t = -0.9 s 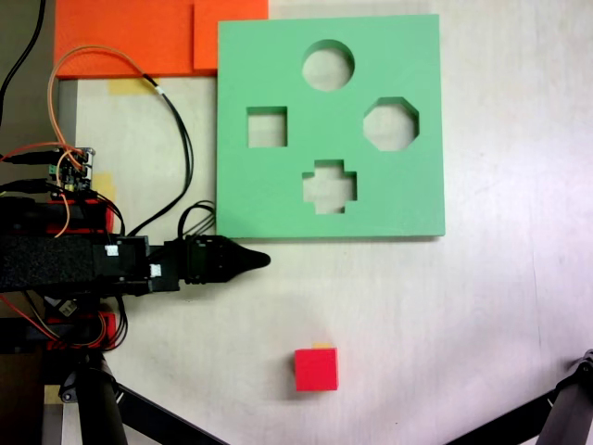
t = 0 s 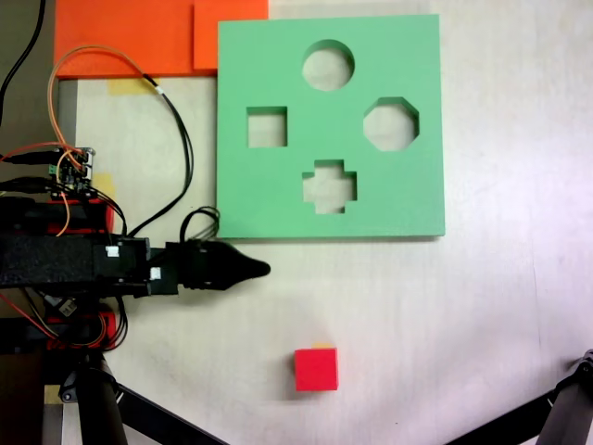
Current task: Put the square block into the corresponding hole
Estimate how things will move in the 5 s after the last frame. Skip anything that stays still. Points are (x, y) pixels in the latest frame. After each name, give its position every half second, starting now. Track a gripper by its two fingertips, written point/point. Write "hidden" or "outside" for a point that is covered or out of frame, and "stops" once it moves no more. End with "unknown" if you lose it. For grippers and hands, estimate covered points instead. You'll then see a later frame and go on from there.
red square block: (316, 369) (316, 369) (316, 369) (316, 369) (316, 369) hidden (314, 352) (302, 342) (287, 251) (259, 153) (254, 142)
gripper: (273, 266)/(248, 263) (259, 335)/(250, 295) (279, 330)/(270, 280) (305, 390)/(285, 309) (321, 407)/(300, 328) (326, 406)/(305, 331) (317, 385)/(306, 342) (303, 377)/(294, 338) (298, 296)/(286, 255) (264, 178)/(248, 141) (261, 174)/(247, 139)

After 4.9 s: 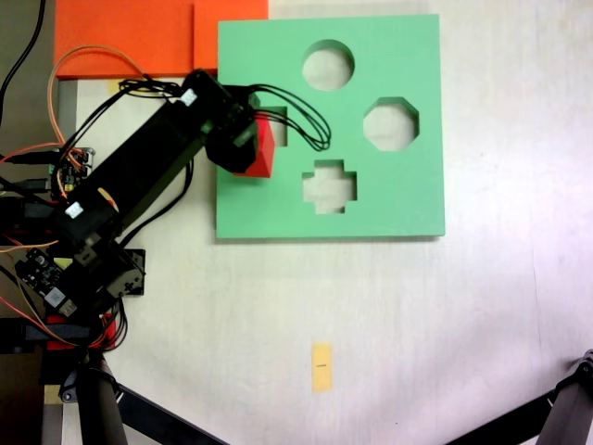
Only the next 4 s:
red square block: (252, 146) (262, 126) (264, 118) (266, 119) stops
gripper: (261, 175)/(247, 139) (276, 156)/(261, 122) (278, 147)/(261, 114) (284, 143)/(267, 111) (287, 156)/(266, 115) (308, 166)/(266, 101) (275, 186)/(235, 146) (319, 324)/(299, 288) (283, 286)/(262, 279)

